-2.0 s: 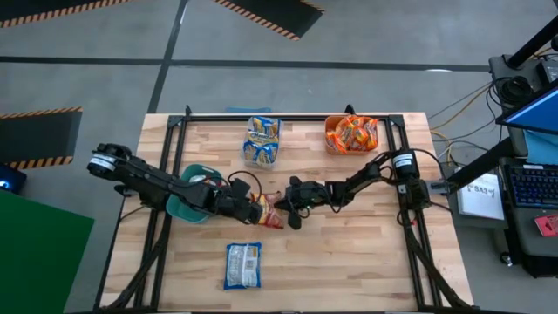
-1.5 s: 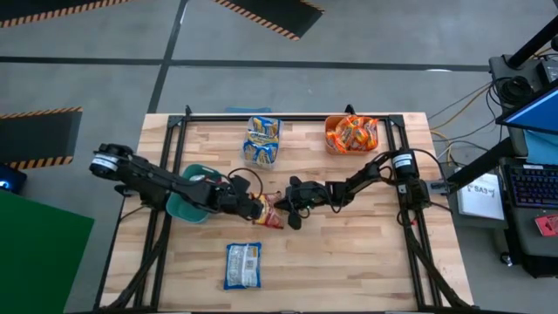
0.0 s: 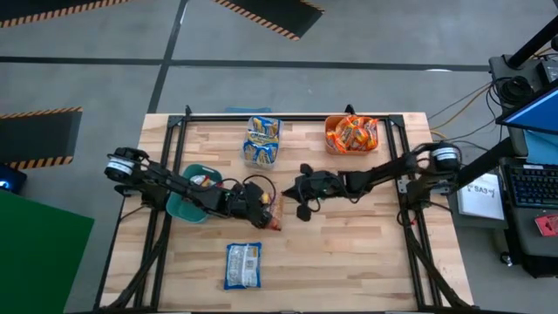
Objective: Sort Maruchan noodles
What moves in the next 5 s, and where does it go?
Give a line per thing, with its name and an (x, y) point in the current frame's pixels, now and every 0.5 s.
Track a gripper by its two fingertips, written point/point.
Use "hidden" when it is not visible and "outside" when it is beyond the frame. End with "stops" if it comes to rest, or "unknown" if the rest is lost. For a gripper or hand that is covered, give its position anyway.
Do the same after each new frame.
red Maruchan noodle packet: (267, 211) (269, 207) (244, 195) (247, 198) (247, 198) (247, 198) (247, 198) (247, 199) (256, 202) (269, 205) (281, 209)
robot's left gripper: (265, 203)/(266, 204) (267, 206)/(267, 208) (232, 187)/(232, 189) (218, 179)/(219, 181) (246, 193)/(247, 195) (253, 198)/(254, 200) (268, 205)/(268, 207) (249, 194)/(250, 196) (257, 195)/(257, 197) (252, 194)/(253, 195) (292, 205)/(292, 207)
robot's right gripper: (282, 195)/(282, 194) (305, 176)/(305, 175) (312, 175)/(312, 174) stops

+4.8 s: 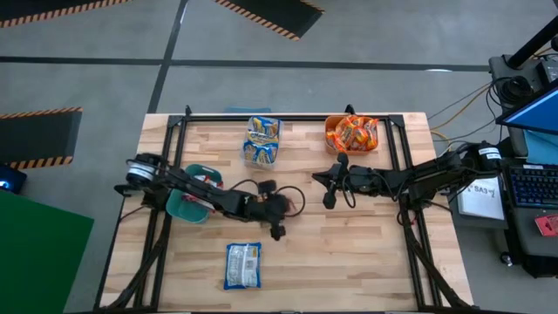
red Maruchan noodle packet: (277, 208) (286, 210) (286, 210) (284, 210) (281, 210) (281, 210) (281, 209) (285, 211) stops
robot's left gripper: (287, 205)/(288, 207) (279, 203)/(279, 205) (270, 195)/(271, 200) (269, 194)/(272, 204) (265, 186)/(271, 197) (270, 189)/(275, 200) (274, 198)/(279, 208) (278, 205)/(279, 206) (277, 204)/(277, 204) (272, 202)/(272, 203) (271, 197)/(276, 208)
robot's right gripper: (312, 176)/(312, 176) (311, 175)/(311, 175) (301, 201)/(301, 201) (297, 213)/(297, 212) (297, 214)/(297, 214) (297, 213)/(297, 213) (297, 213)/(297, 212) (296, 212)/(296, 211) (304, 201)/(304, 201) (310, 201)/(310, 201) (301, 216)/(301, 215)

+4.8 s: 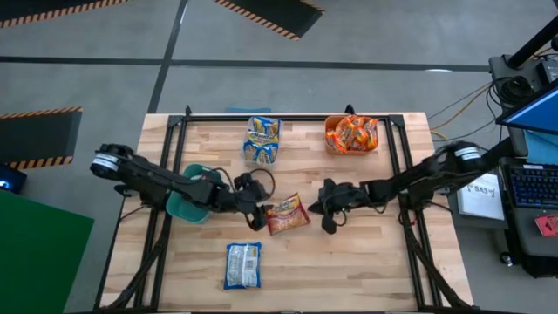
red Maruchan noodle packet: (287, 215) (286, 213) (284, 212) (281, 210) (247, 193) (225, 191) (208, 194) stops
robot's left gripper: (269, 196)/(272, 204) (274, 200)/(279, 213) (279, 204)/(281, 211) (280, 208)/(280, 208) (253, 190)/(253, 190) (194, 166)/(194, 166) (195, 181)/(195, 181) (203, 203)/(203, 203) (207, 205)/(207, 205) (197, 205)/(197, 205) (211, 200)/(211, 200)
robot's right gripper: (308, 209)/(308, 209) (298, 219)/(298, 219) (296, 218)/(296, 218) (300, 214)/(300, 213) (308, 205)/(308, 204) (308, 206)/(308, 206) (306, 209)/(306, 208) stops

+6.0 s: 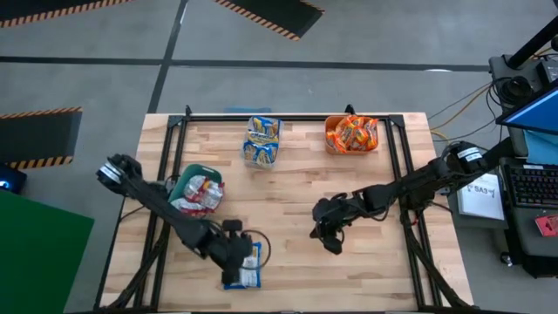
blue Maruchan noodle packet: (242, 266) (242, 265) (259, 222) (258, 222) (259, 222) (259, 222) (257, 222) (256, 222) (255, 222) (255, 222) (254, 216)
robot's left gripper: (247, 254)/(247, 254) (243, 256)/(243, 256) (263, 216)/(263, 216) (245, 235)/(245, 235) (251, 234)/(251, 234) (251, 235)/(251, 235) (253, 236)/(253, 236) (253, 236)/(253, 236) (254, 236)/(254, 236) (253, 234)/(253, 234) (249, 221)/(249, 221)
robot's right gripper: (311, 238)/(311, 237) (309, 234)/(309, 233) (306, 226)/(306, 226) (297, 202)/(297, 200) (288, 207)/(293, 199) (275, 215)/(282, 206) (268, 215)/(274, 206) (261, 225)/(263, 214) (259, 223)/(259, 217) (259, 219)/(259, 219) (259, 214)/(259, 213)

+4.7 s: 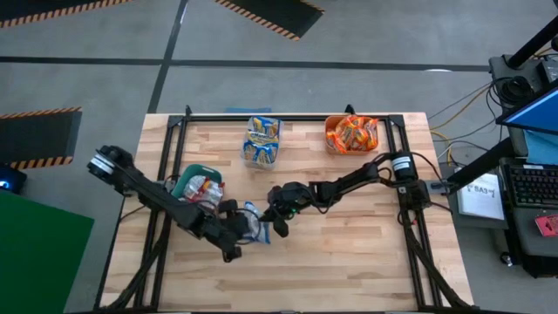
blue Maruchan noodle packet: (255, 222) (254, 211) (262, 172) (265, 144) (267, 122) (262, 126) stops
robot's left gripper: (250, 231)/(250, 231) (247, 206)/(247, 206) (235, 179)/(235, 179) (229, 170)/(229, 170) (230, 172)/(230, 172) (233, 175)/(233, 175) (234, 175)/(234, 175) (234, 174)/(234, 174) (245, 175)/(245, 175) (266, 157)/(266, 157) (268, 129)/(268, 129)
robot's right gripper: (259, 219)/(259, 218) (259, 209)/(259, 209) (266, 171)/(266, 171) (278, 117)/(278, 117) (269, 122)/(269, 122) (262, 133)/(263, 129) (262, 140)/(263, 134) (263, 137)/(264, 130) (291, 144)/(291, 136) (307, 173)/(307, 166) (311, 180)/(310, 173)

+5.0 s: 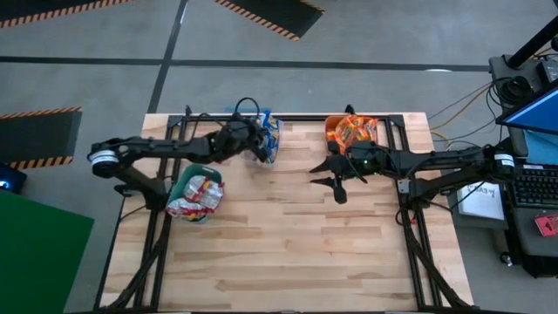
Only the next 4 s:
robot's left gripper: (268, 129)/(268, 129) (257, 129)/(257, 129) (255, 132)/(255, 132) (259, 137)/(259, 137) (258, 130)/(258, 130) (252, 123)/(252, 123) (257, 130)/(257, 130) (252, 119)/(252, 119) (258, 126)/(258, 126)

